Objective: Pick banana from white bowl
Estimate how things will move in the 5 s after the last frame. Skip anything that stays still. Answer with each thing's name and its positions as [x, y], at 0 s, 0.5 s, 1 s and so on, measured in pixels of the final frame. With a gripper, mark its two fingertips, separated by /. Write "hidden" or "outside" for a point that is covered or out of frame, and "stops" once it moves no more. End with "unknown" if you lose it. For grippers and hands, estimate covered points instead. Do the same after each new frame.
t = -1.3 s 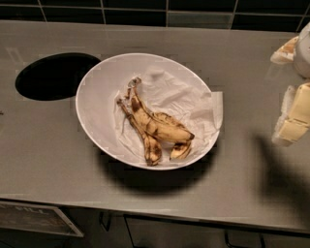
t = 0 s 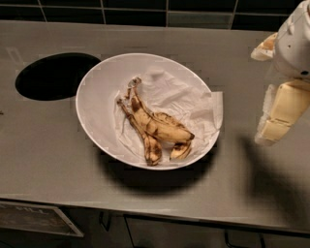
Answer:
robot gripper: [262, 142]/[254, 56] [230, 137]/[221, 52] [205, 140]/[199, 59] [189, 143]/[188, 62] [165, 144]/[172, 68] [158, 143]/[169, 70] [152, 143]/[166, 71] [146, 142]/[164, 74] [145, 143]/[165, 77] [142, 146]/[164, 81] [137, 146]/[161, 84]

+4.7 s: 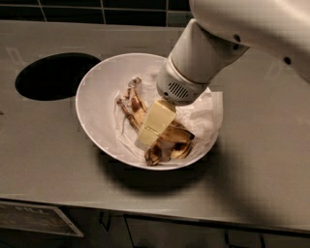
robot gripper: [141, 147]/[164, 82] [135, 146]/[160, 85] [134, 147]/[158, 88] [135, 148]/[159, 90] [137, 149]/[163, 92] [139, 148]/[163, 93] [139, 146]/[162, 93] [141, 142]/[160, 100] [143, 139]/[159, 106] [147, 135]/[157, 113] [147, 134]/[157, 114]

